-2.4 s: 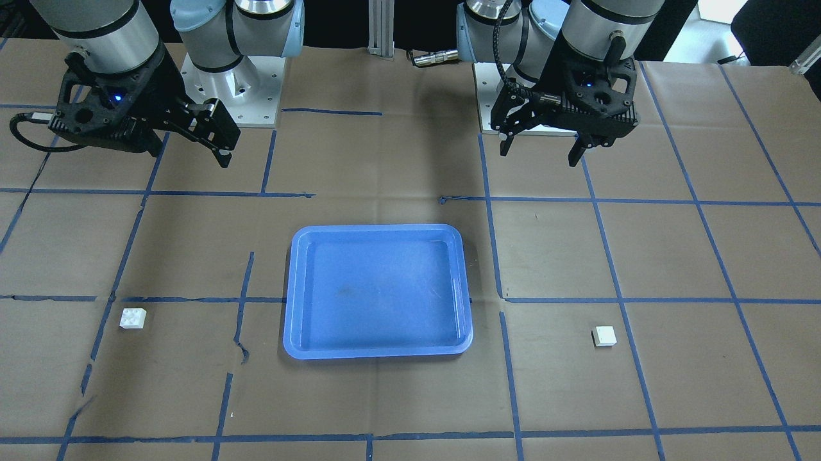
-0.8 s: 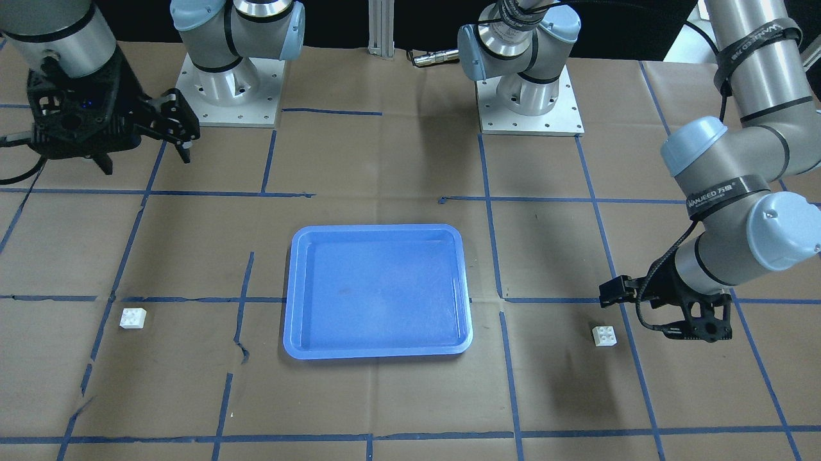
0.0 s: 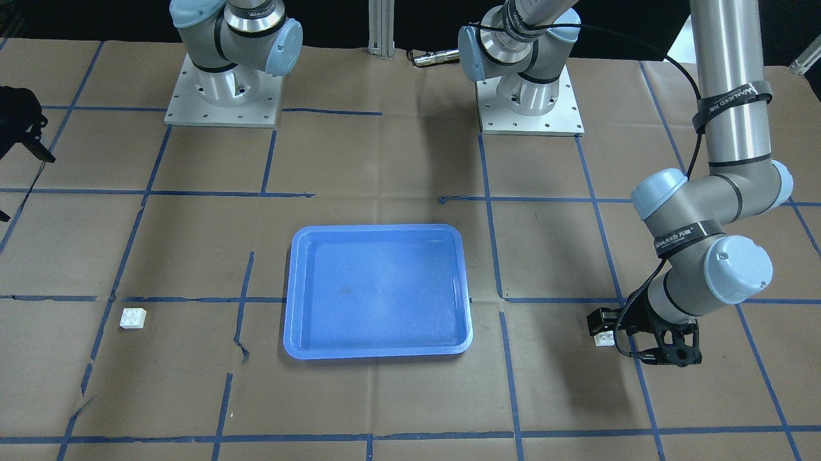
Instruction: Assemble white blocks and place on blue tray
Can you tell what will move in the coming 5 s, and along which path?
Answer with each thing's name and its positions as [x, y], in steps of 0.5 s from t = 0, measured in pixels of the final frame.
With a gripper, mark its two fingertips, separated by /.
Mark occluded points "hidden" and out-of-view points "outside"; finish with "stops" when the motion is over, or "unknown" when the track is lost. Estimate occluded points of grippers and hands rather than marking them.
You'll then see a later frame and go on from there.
small white block: [132, 318] [132, 318] [132, 318] [132, 318] [132, 318] [132, 318] [132, 318] [132, 318] [125, 315] [139, 310] [220, 297]
small white block: [604, 336] [591, 335] [578, 334] [519, 319] [434, 296] [390, 282] [382, 279] stops
robot's left gripper: [624, 331]/[589, 331] [614, 337]/[598, 336] [602, 338]/[584, 334] [523, 324]/[509, 310] [430, 302]/[427, 285] [384, 285]/[385, 269] [383, 285]/[384, 269] [383, 286]/[383, 269] [383, 293]/[383, 259] [396, 270]/[392, 226] [445, 215]/[427, 171]
robot's right gripper: [52, 164]/[9, 217] [71, 220]/[52, 275] [91, 283]/[71, 336] [115, 308]/[98, 357] [125, 305]/[112, 352] [134, 296]/[122, 342] [138, 295]/[128, 336] [138, 306]/[132, 330] [123, 313]/[118, 331] [138, 302]/[132, 321] [223, 279]/[222, 297]

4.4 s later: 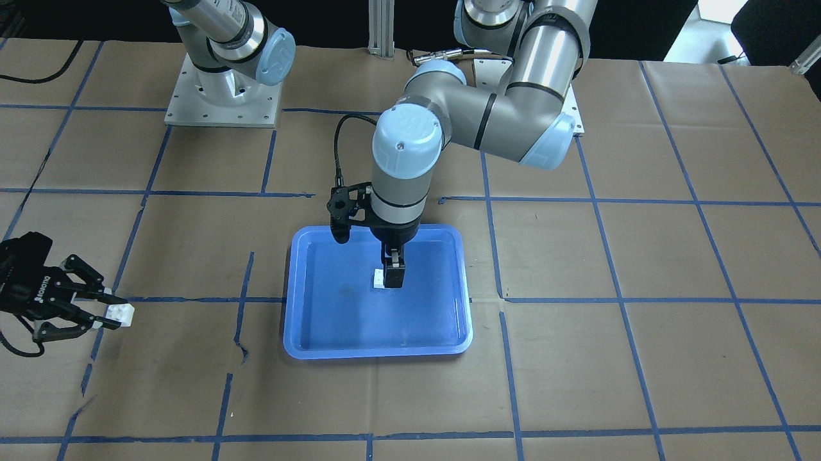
small white block: [119, 314] [199, 300] [280, 287] [336, 283] [352, 281] [359, 279] [362, 278] stops
robot's left gripper: [388, 283]/[386, 239] [435, 225]/[421, 181] [472, 196]/[436, 159] [499, 172]/[442, 150] [518, 159]/[457, 146] [525, 154]/[463, 141] stops
robot's right gripper: [124, 306]/[118, 325] [201, 283]/[199, 301] [284, 278]/[283, 295] [340, 275]/[338, 291] [359, 273]/[356, 288] [365, 273]/[362, 288] [368, 271]/[366, 287] stops

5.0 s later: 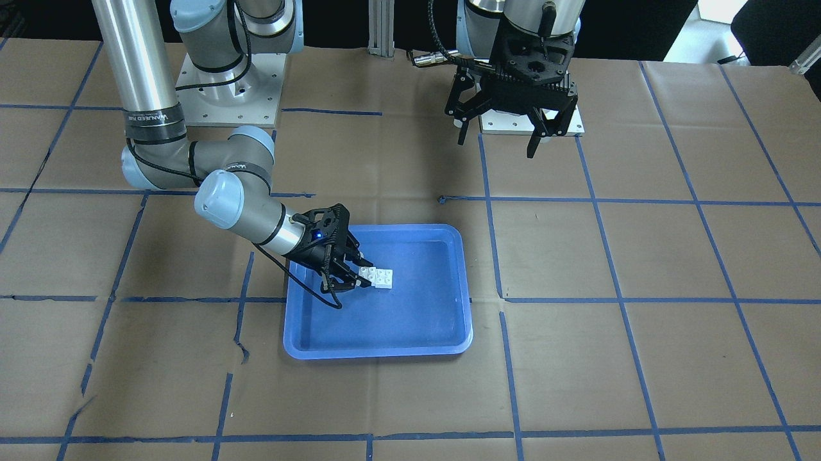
robot's right gripper: [370, 268]/[369, 284] [370, 272]/[369, 287] [370, 271]/[368, 287] [370, 268]/[368, 284] [370, 270]/[368, 285] [371, 270]/[368, 286] [371, 267]/[367, 289] [367, 260]/[358, 301] [342, 260]/[326, 302] [290, 243]/[250, 277] [253, 195]/[198, 208]

